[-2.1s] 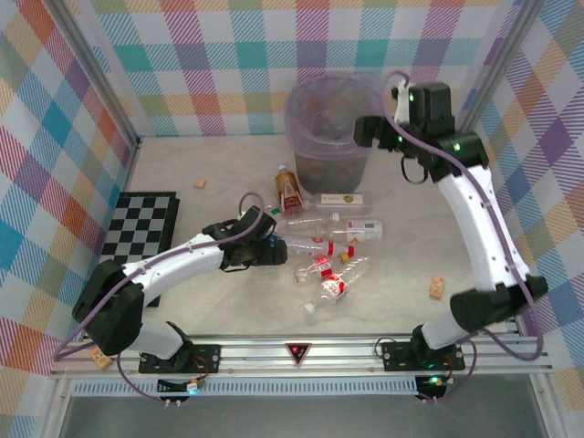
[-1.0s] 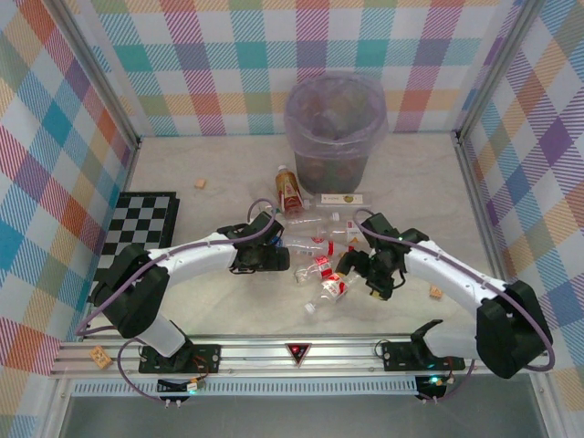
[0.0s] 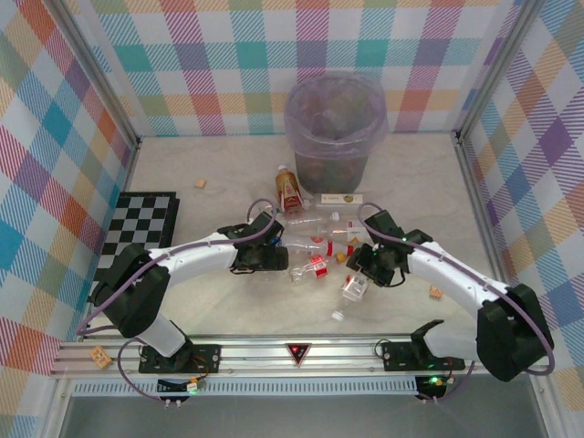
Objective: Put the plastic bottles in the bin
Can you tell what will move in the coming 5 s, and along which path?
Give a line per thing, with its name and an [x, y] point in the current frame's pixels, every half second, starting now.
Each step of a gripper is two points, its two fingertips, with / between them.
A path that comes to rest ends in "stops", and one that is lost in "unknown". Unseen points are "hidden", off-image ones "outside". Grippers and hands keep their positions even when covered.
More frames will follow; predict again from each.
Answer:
clear bottle with red label and white cap: [357, 284] [383, 203] [370, 96] [354, 91] [337, 110] [334, 116] stops
blue-label water bottle: [273, 253] [273, 253] [271, 251] [271, 251] [270, 252] [270, 245] [269, 237] [268, 228] [293, 204] [302, 212] [304, 212]
robot's left gripper: [254, 262]/[281, 262] [253, 261]/[280, 261] [252, 259]/[280, 259] [246, 268]/[278, 267] [248, 272]/[279, 269] [248, 275]/[276, 273] [255, 273]/[274, 272] [250, 250]/[269, 251] [279, 230]/[295, 230] [290, 235]/[305, 235] [287, 236]/[311, 235]
robot's right gripper: [352, 267]/[367, 277] [380, 183]/[396, 191] [373, 67]/[390, 73] [338, 86]/[358, 89] [320, 100]/[352, 97] [351, 101]/[387, 98] [358, 179]/[389, 179] [346, 201]/[369, 208] [314, 198]/[330, 210] [300, 198]/[311, 208] [302, 200]/[312, 207]

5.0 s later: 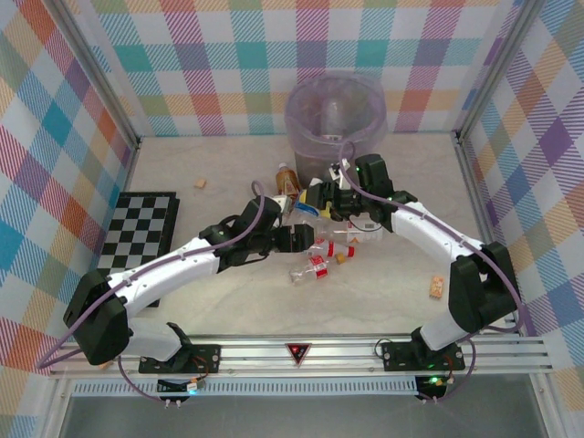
blue-label water bottle: [304, 212] [333, 164] [351, 108] [352, 107] [350, 119] [349, 126] stops
small red-label bottle with yellow cap: [316, 267] [316, 267] [316, 267] [316, 267] [316, 267] [316, 267] [317, 267] [319, 268] [324, 272] [317, 263] [306, 238]
robot's left gripper: [287, 236]/[311, 236] [273, 238]/[303, 239] [273, 247]/[304, 251] [279, 257]/[310, 264] [279, 257]/[310, 265] [280, 260]/[311, 271] [295, 261]/[316, 276] [302, 267]/[318, 280] [303, 278]/[320, 292] [298, 269]/[314, 280] [294, 250]/[310, 256]
robot's right gripper: [302, 200]/[312, 207] [326, 157]/[343, 157] [342, 102]/[361, 102] [344, 98]/[364, 99] [340, 94]/[370, 94] [352, 112]/[385, 111] [359, 206]/[388, 213] [351, 239]/[371, 256] [346, 244]/[364, 264] [342, 244]/[360, 263] [308, 220]/[322, 227]

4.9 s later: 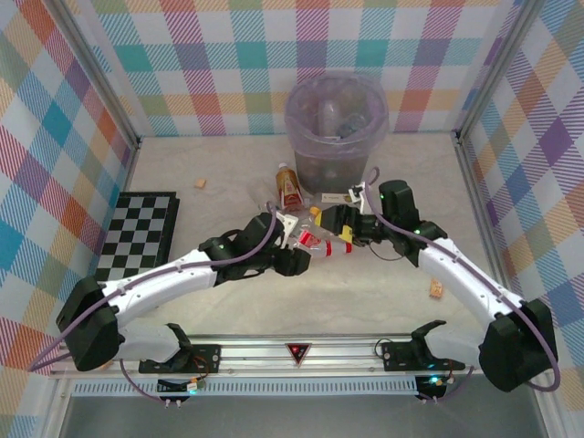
small red-label bottle with yellow cap: [306, 240] [308, 229] [315, 196] [344, 131] [356, 109] [351, 119] [345, 131] stops
robot's left gripper: [290, 252]/[307, 259] [298, 246]/[314, 251] [290, 237]/[316, 248] [280, 239]/[308, 250] [259, 247]/[289, 255] [254, 246]/[285, 252] [254, 247]/[285, 253] [271, 237]/[297, 251] [283, 233]/[303, 253] [288, 243]/[303, 261] [295, 249]/[304, 263]
robot's right gripper: [316, 223]/[331, 231] [300, 218]/[308, 221] [308, 182]/[321, 182] [336, 110]/[354, 109] [353, 83]/[372, 83] [346, 109]/[365, 109] [344, 99]/[372, 98] [360, 135]/[390, 135] [366, 199]/[392, 202] [371, 206]/[397, 209] [370, 204]/[396, 208]

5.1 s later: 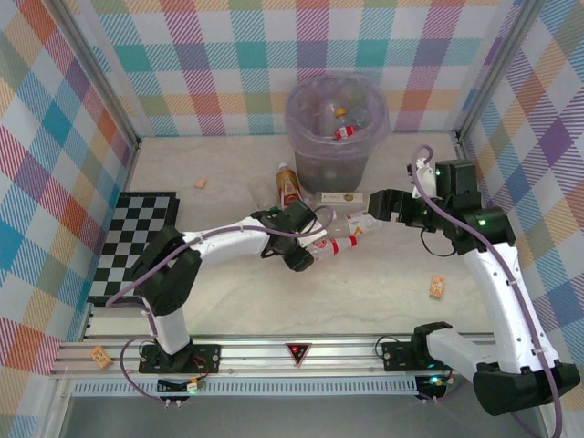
clear bottle with red cap: [321, 250] [324, 221] [326, 208] [329, 208] [334, 186] [341, 158] [345, 138] [349, 122] [348, 113] [338, 128] [338, 134]
bottle with white and orange label: [352, 225] [355, 231] [357, 235] [359, 239] [360, 242] stops
robot's left gripper: [295, 249]/[305, 262] [294, 230]/[305, 242] [302, 229]/[315, 235] [310, 230]/[324, 234] [311, 231]/[327, 235] [297, 222]/[324, 230] [275, 237]/[304, 244] [271, 244]/[302, 250] [275, 249]/[305, 257] [278, 249]/[308, 257] [285, 244]/[315, 254]
robot's right gripper: [371, 203]/[397, 207] [370, 195]/[396, 202] [351, 183]/[372, 195] [327, 192]/[343, 201] [331, 194]/[339, 199] [338, 162]/[347, 164] [357, 85]/[368, 85] [353, 73]/[365, 73] [344, 101]/[361, 101] [340, 102]/[364, 103] [355, 100]/[389, 102]

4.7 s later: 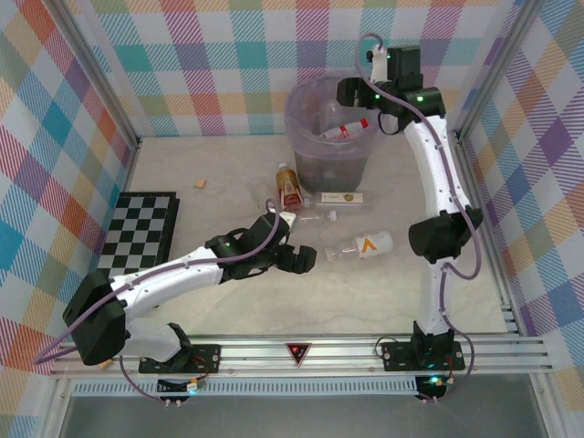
bottle with white and orange label: [361, 246] [360, 243] [359, 241] [360, 243] [361, 245] [362, 245] [371, 229] [380, 182] [371, 116] [358, 91] [346, 102]
robot's left gripper: [281, 247]/[311, 256] [283, 244]/[314, 254] [265, 242]/[297, 247] [258, 251]/[290, 254] [258, 251]/[289, 253] [258, 252]/[290, 255] [257, 251]/[289, 253] [257, 249]/[289, 251] [251, 245]/[283, 246] [248, 245]/[280, 246] [244, 248]/[276, 249]
robot's right gripper: [342, 91]/[370, 91] [364, 135]/[397, 139] [367, 203]/[395, 221] [366, 216]/[385, 243] [365, 227]/[382, 252] [368, 230]/[379, 248] [378, 219]/[389, 236] [397, 157]/[414, 169] [379, 86]/[396, 94] [362, 64]/[378, 71] [341, 88]/[358, 94]

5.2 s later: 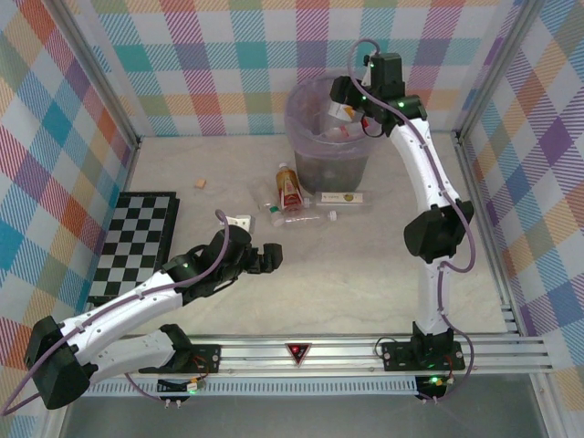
bottle with white and orange label: [342, 110] [348, 120] stops
square bottle with cream label: [339, 200] [339, 200] [339, 200] [339, 200] [339, 200] [339, 200] [339, 200] [339, 200] [339, 201] [342, 204] [365, 197]
robot's left gripper: [244, 248]/[276, 249] [244, 248]/[276, 249] [241, 253]/[272, 253] [238, 254]/[270, 255] [236, 252]/[269, 252] [234, 247]/[266, 243] [223, 253]/[254, 244] stops
robot's right gripper: [337, 89]/[360, 96] [343, 75]/[368, 81] [341, 95]/[355, 99] [341, 94]/[364, 101] [370, 132]/[402, 141] [384, 178]/[408, 202] [368, 195]/[378, 224] [360, 189]/[367, 218] [358, 194]/[363, 218] [360, 195]/[363, 213] [388, 187]/[389, 205]

